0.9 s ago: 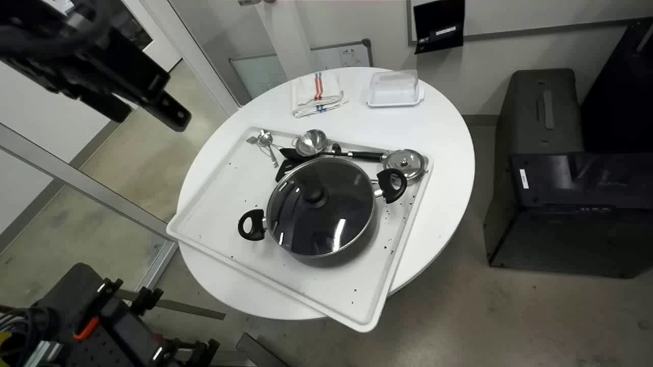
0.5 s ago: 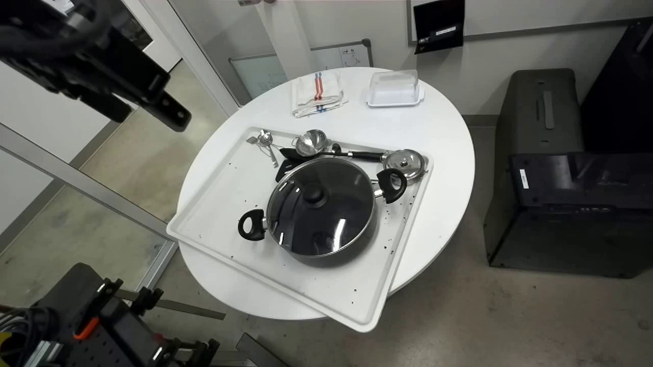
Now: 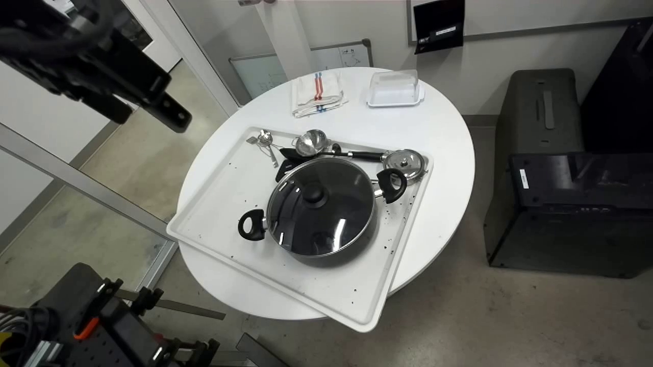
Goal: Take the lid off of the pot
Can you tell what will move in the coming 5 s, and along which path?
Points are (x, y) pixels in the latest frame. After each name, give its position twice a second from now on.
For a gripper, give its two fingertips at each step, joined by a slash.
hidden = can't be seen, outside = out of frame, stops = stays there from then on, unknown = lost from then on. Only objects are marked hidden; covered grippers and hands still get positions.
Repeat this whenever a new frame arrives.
gripper: (187, 125)/(132, 119) (209, 144)/(159, 135) (246, 161)/(201, 150) (275, 172)/(233, 162) (298, 181)/(260, 171) (323, 189)/(286, 178) (328, 204)/(293, 193) (332, 208)/(298, 198) (332, 207)/(302, 198) (326, 203)/(308, 198) (326, 203)/(308, 198)

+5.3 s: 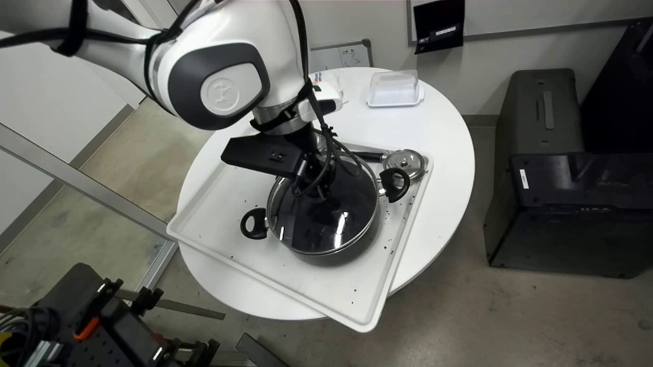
glass lid with black knob: (322, 203) (311, 192) (285, 190) (257, 189) (229, 191) (212, 192) (213, 198) (223, 205) (234, 207) (243, 211) (244, 211)
gripper: (326, 199)/(307, 194) (315, 188)/(295, 184) (290, 183)/(271, 183) (259, 178)/(241, 184) (228, 178)/(213, 188) (210, 178)/(195, 189) (212, 185)/(198, 195) (223, 195)/(208, 204) (235, 197)/(220, 206) (247, 202)/(233, 211) (251, 197)/(232, 210)

